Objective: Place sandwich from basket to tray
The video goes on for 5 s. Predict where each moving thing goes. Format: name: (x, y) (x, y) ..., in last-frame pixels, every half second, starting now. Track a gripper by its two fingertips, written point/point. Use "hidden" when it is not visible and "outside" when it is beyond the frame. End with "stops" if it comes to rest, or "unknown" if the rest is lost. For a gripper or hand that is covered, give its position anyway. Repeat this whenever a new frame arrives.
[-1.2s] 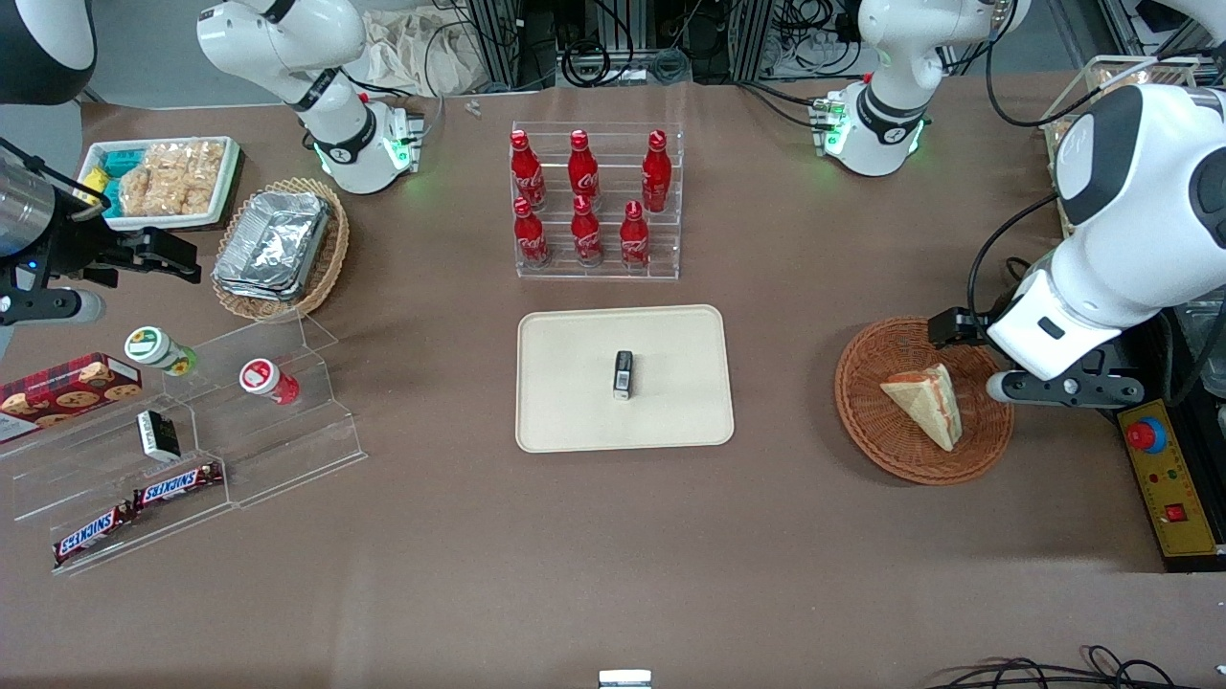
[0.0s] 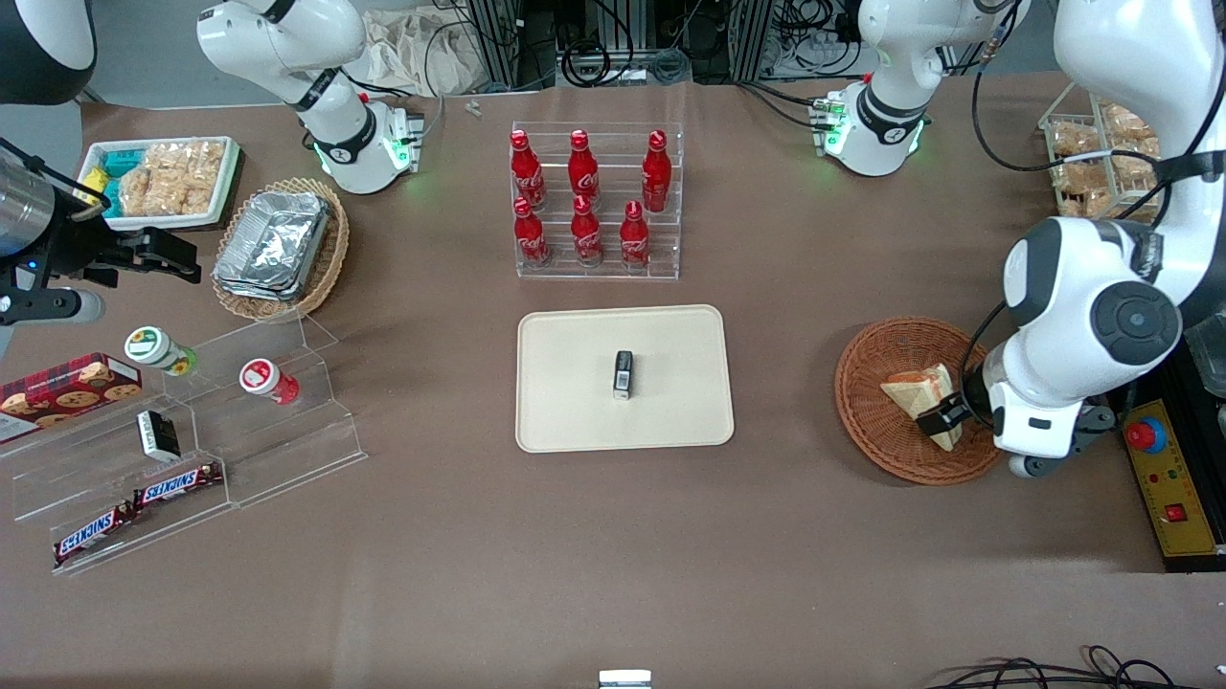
gripper: (934, 430)/(981, 395) (939, 431)/(978, 394) (926, 430)/(960, 392) (916, 424)/(948, 387) (933, 426)/(968, 386) (939, 424)/(971, 383) (935, 426)/(960, 386) (913, 428)/(930, 403) (953, 430)/(962, 417) (914, 430)/(924, 421) (750, 401)/(762, 398)

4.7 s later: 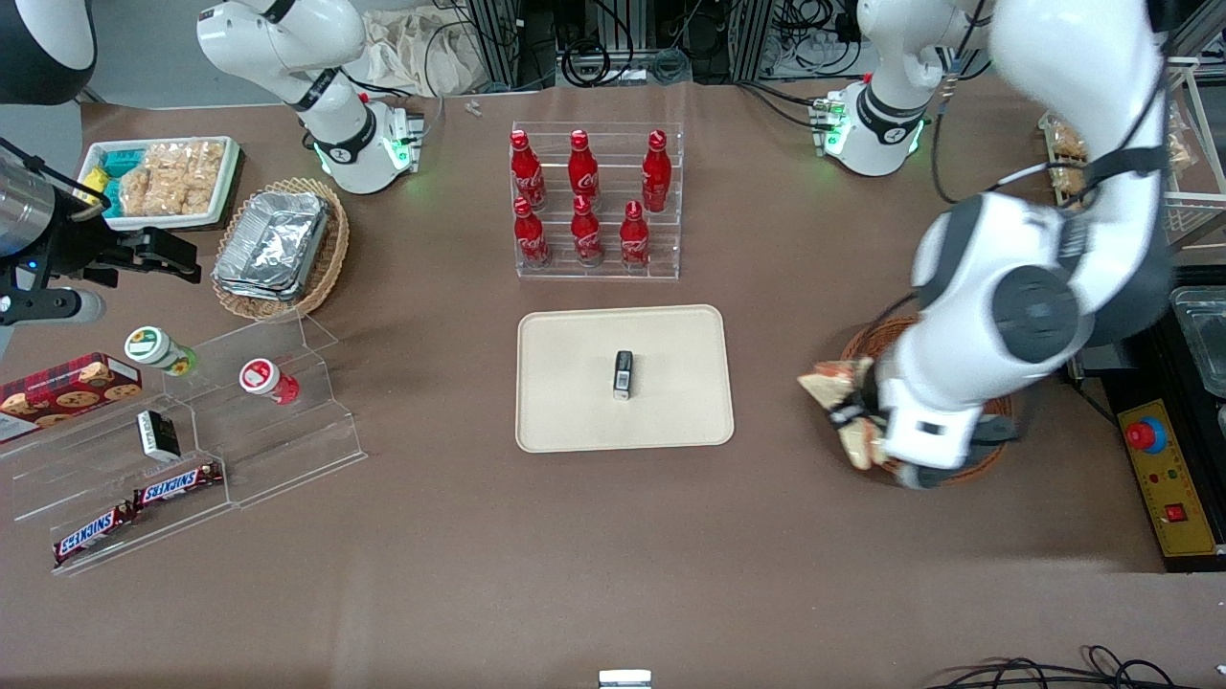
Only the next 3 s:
triangular sandwich: (847, 408) hidden hidden hidden hidden (699, 373) (699, 373)
gripper: (843, 420)/(855, 413) (727, 393)/(738, 391) (694, 367)/(704, 367) (687, 372)/(706, 372) (705, 377)/(763, 373) (838, 360)/(906, 348) (978, 331)/(1052, 335)

